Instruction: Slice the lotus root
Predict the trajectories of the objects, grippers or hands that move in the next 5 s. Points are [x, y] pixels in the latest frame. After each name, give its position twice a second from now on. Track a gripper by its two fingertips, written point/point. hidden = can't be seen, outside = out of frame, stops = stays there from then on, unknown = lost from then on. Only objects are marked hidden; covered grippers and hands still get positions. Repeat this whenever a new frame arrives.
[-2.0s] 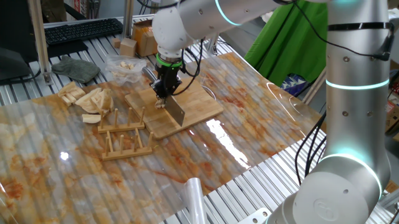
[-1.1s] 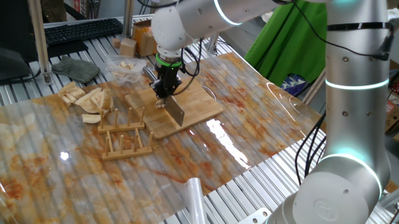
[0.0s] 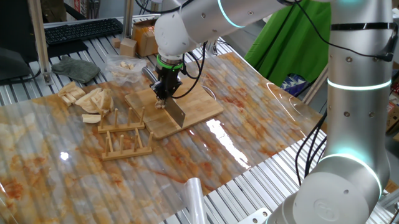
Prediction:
steel cleaver: [167, 102] [167, 102] [166, 102] [166, 101] [166, 98] [166, 97] [168, 95] [170, 93] [170, 93] [168, 96] [168, 98]
gripper: [162, 103]/[163, 103] [162, 104]/[162, 104] [162, 104]/[162, 104] [162, 103]/[162, 103] [162, 100]/[162, 100] [164, 99]/[164, 99] [165, 97]/[165, 97] [166, 96]/[166, 96] [166, 96]/[166, 96] [164, 102]/[164, 102] [164, 104]/[164, 104]

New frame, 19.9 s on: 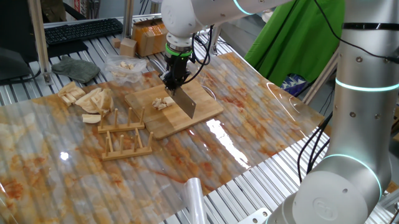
gripper: [172, 95]/[172, 95] [172, 102]/[172, 102] [170, 104]/[171, 104] [170, 101]/[171, 101] [175, 98]/[175, 97] [179, 97]/[179, 97] [178, 97]/[178, 97] [177, 97]/[177, 97] [175, 95]/[175, 95] [175, 96]/[175, 96] [170, 100]/[170, 100]

